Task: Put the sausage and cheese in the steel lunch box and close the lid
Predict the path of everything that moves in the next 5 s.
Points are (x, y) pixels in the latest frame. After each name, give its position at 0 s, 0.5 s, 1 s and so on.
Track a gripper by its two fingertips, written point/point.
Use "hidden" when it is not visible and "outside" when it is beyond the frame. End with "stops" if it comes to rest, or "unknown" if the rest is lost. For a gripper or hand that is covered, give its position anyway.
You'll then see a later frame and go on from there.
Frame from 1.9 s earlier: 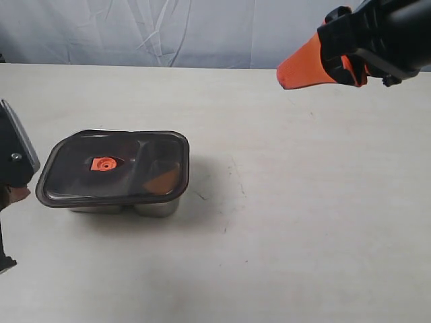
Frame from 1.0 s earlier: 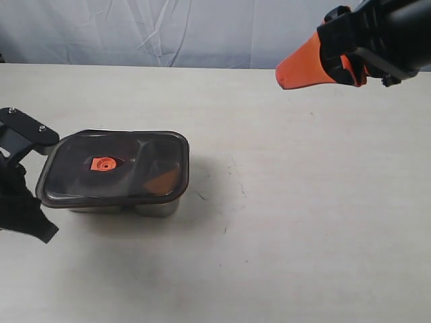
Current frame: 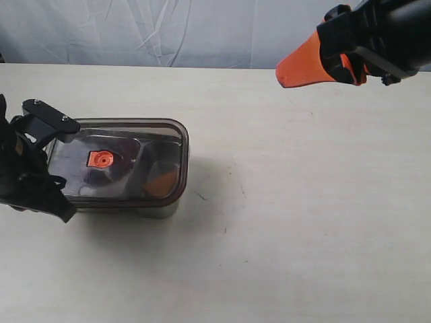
robot's left gripper: (42, 204)/(42, 204) (33, 196)/(33, 196) (39, 213)/(40, 213) (40, 200)/(41, 200) (52, 154)/(52, 154) (61, 153)/(62, 153) (62, 151)/(62, 151) stops
robot's right gripper: (278, 78)/(306, 75) (278, 78)/(306, 75) (278, 78)/(306, 74) (273, 115)/(273, 115) (181, 156)/(181, 156) (169, 177)/(169, 177) (195, 200)/(195, 200) (193, 197)/(193, 197) (189, 190)/(189, 190) (188, 187)/(188, 187) (184, 186)/(184, 186)

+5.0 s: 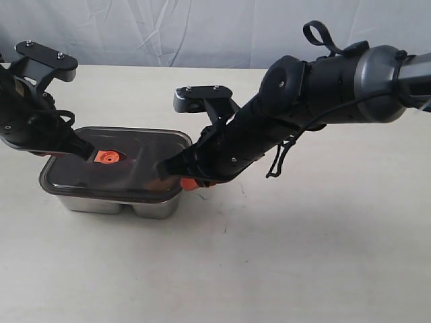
robot's left gripper: (63, 149)/(63, 149) (62, 150)/(63, 150) (62, 150)/(62, 150) (58, 177)/(58, 177) (42, 203)/(43, 203) (46, 197)/(47, 197) (56, 149)/(56, 149) (64, 158)/(64, 158) (80, 146)/(80, 146) (85, 153)/(85, 153) (86, 150)/(86, 150)
robot's right gripper: (184, 186)/(184, 186) (185, 191)/(185, 191) (183, 202)/(183, 202) (197, 143)/(197, 143) (188, 156)/(188, 156) (187, 156)/(187, 156) (164, 171)/(164, 171) (160, 164)/(160, 164) (163, 173)/(163, 173) (162, 183)/(162, 183) (160, 181)/(160, 181)

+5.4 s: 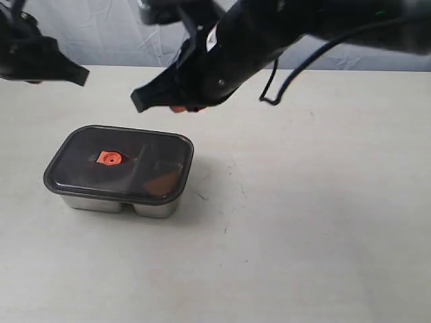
robot's left gripper: (62, 72)/(62, 72) outside outside outside outside outside outside outside outside outside outside
robot's right gripper: (175, 107)/(175, 107) (276, 113)/(276, 113) (342, 113)/(342, 113) outside outside outside outside stops

